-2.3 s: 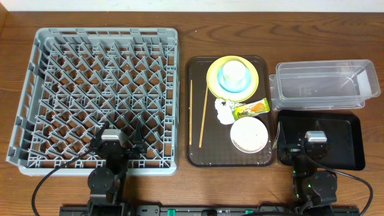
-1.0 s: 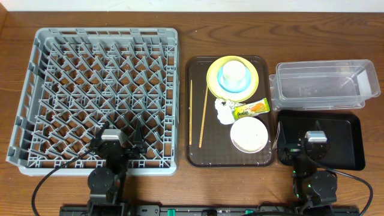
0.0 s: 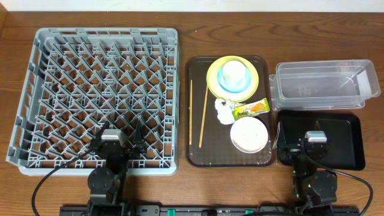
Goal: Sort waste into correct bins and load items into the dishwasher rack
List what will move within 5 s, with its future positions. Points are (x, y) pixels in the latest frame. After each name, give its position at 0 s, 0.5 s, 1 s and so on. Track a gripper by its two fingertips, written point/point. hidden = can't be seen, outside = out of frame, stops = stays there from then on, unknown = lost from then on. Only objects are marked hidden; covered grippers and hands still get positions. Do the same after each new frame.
robot's left gripper: (111, 122)/(140, 122) (111, 122)/(140, 122) (111, 122)/(140, 122) (113, 124)/(141, 122) (113, 124)/(141, 121) (104, 100)/(138, 96) (131, 78)/(161, 73) (136, 90)/(165, 81) (136, 92)/(165, 84) (135, 92)/(164, 84) (154, 80)/(155, 80)

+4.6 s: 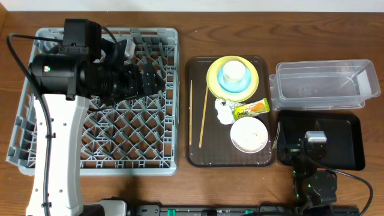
robot's left gripper: (135, 92)/(164, 84) (161, 81)/(161, 81) (190, 93)/(191, 93) (192, 96)/(204, 99) (194, 92)/(207, 95) (203, 101)/(213, 103) (207, 102)/(214, 104) (206, 103)/(210, 104) (205, 105)/(209, 106) (203, 107)/(208, 108) (204, 110)/(207, 110)

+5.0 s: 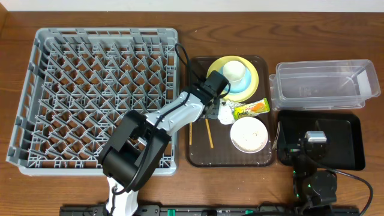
wooden chopstick: (206, 116) (204, 117) (189, 109) (175, 102) (161, 95) (164, 97) (167, 98) (167, 98) stops
robot's left gripper: (204, 110)/(207, 110) (205, 111)/(207, 111) (205, 107)/(206, 107) (178, 83)/(178, 83) (160, 82)/(161, 82) (165, 84)/(166, 84) (167, 85)/(168, 85) (168, 86)/(169, 86) (169, 87)/(172, 87) (167, 87)/(172, 87) (169, 83)/(169, 83)

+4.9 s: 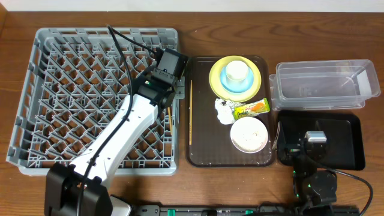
robot's left gripper: (169, 83)/(169, 83) (182, 87)/(183, 87) (196, 93)/(204, 94) (196, 95)/(202, 96) (196, 94)/(198, 95) (197, 95)/(199, 95) (198, 96)/(199, 96) (194, 97)/(195, 97) (193, 96)/(196, 97) (187, 94)/(191, 94) (189, 95)/(192, 96)

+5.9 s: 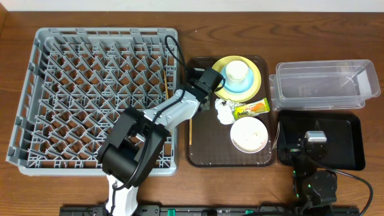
wooden chopstick: (191, 112) (193, 112) (196, 113) (198, 113) (200, 113) (197, 113) (191, 112) (177, 107) (167, 106) stops
robot's left gripper: (191, 97)/(194, 98) (194, 97)/(196, 97) (199, 98)/(202, 99) (199, 98)/(204, 99) (201, 99)/(203, 99) (203, 101)/(203, 101) (195, 92)/(195, 92) (176, 86)/(177, 86) (164, 82)/(164, 82) (165, 84)/(169, 84) (165, 84)/(171, 84)

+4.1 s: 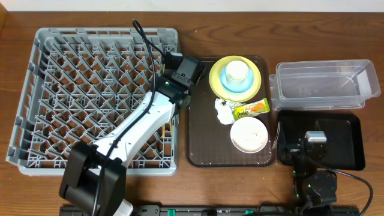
yellow plate: (235, 79) (235, 79) (235, 79) (235, 79) (235, 79) (235, 79) (235, 79) (235, 79) (235, 79) (233, 82) (229, 89)
light blue bowl: (236, 78) (236, 78) (236, 78) (236, 78) (236, 78) (236, 78) (236, 78) (236, 78) (236, 78) (234, 82) (230, 89)
white cup: (237, 72) (237, 72) (237, 72) (237, 72) (237, 72) (237, 72) (237, 72) (237, 72) (237, 72) (234, 76) (230, 83)
crumpled white napkin: (226, 111) (226, 111) (226, 111) (226, 111) (226, 111) (226, 111) (226, 111) (226, 111) (226, 111) (224, 115) (221, 123)
robot's left gripper: (164, 83)/(165, 83) (164, 84)/(171, 84) (166, 85)/(172, 85) (188, 88)/(194, 88) (206, 97)/(217, 99) (208, 99)/(220, 102) (211, 92)/(222, 95) (212, 89)/(222, 91) (209, 90)/(219, 92) (210, 91)/(216, 92) (206, 97)/(212, 98)

